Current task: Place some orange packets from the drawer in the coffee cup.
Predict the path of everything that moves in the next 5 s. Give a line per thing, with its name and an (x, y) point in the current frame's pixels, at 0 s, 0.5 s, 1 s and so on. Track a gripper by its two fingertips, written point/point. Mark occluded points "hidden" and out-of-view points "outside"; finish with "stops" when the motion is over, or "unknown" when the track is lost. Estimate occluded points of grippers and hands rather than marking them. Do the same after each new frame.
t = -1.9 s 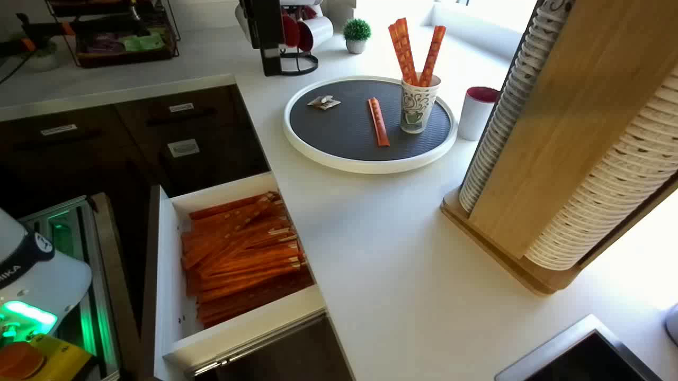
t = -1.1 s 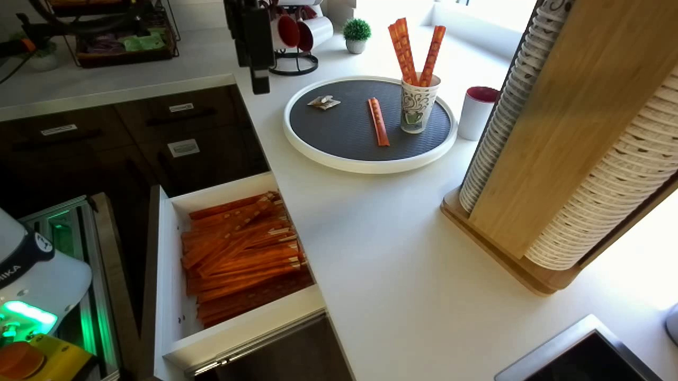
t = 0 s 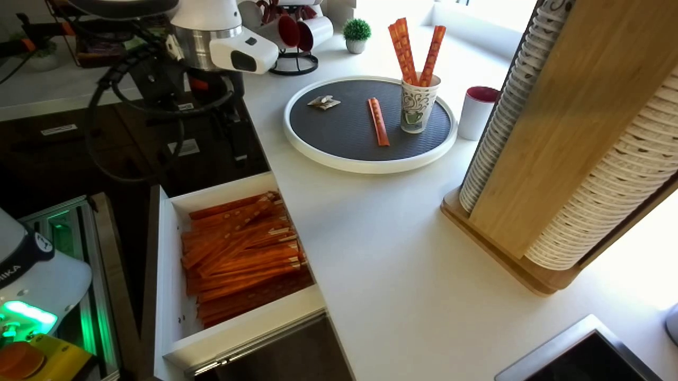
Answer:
long orange packet: (232, 230) (232, 230) (232, 230) (232, 230) (232, 231) (233, 232) (219, 224) (189, 199) (185, 146) (230, 92) (271, 63)
gripper: (241, 167)/(222, 142) (252, 200)/(233, 174) (249, 213)/(235, 198) (246, 225)/(235, 215) (244, 226)/(236, 220) (247, 221)/(245, 220) (237, 220)/(235, 218) (200, 192)/(198, 189) (196, 144)/(194, 142) (259, 70)/(256, 68) (281, 51)/(278, 48)

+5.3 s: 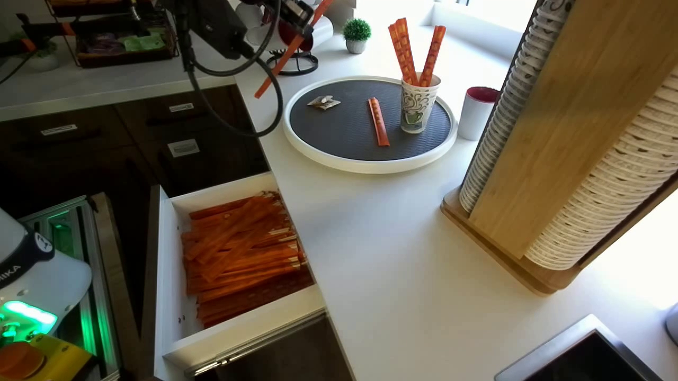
long orange packet: (293, 48) (325, 32) hidden hidden hidden hidden (452, 1) (451, 5) (445, 19) (440, 32) (440, 43)
gripper: (308, 34)/(306, 33) outside outside outside outside outside outside outside outside outside (459, 24)/(456, 22)

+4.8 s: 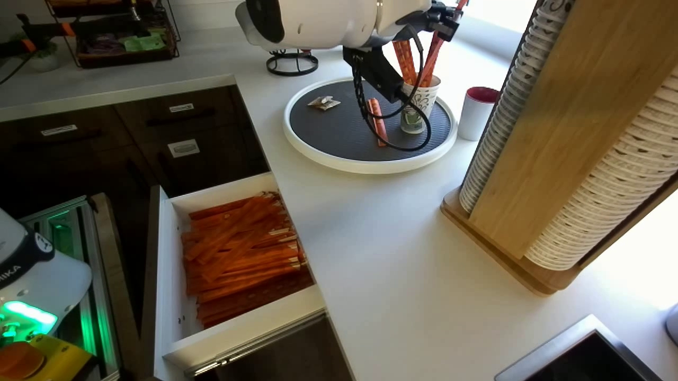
gripper: (456, 17)/(454, 15) (462, 25)/(459, 23) (464, 10)/(461, 9) (474, 9)/(472, 7) (462, 8)/(460, 6) (461, 19)/(458, 17) (465, 21)/(463, 19) (472, 20)/(470, 18) stops

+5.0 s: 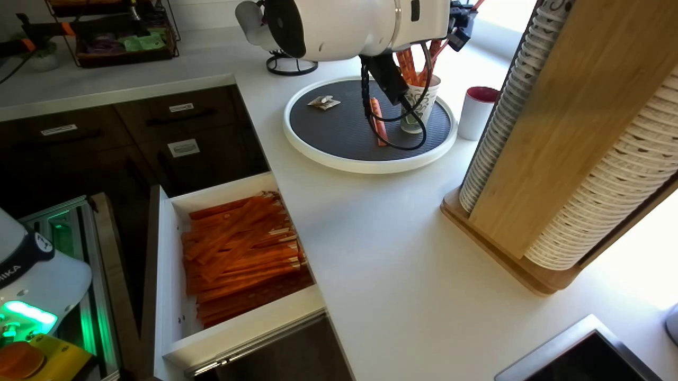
long orange packet: (447, 44) (447, 45) (449, 48) (453, 67) stops
gripper: (470, 16)/(468, 14) (469, 16)/(467, 14) (464, 28)/(462, 26) (464, 36)/(455, 25) (471, 41)/(445, 12) (483, 14)/outside (488, 1)/outside (415, 45)/(376, 29) (383, 115)/(347, 96) stops

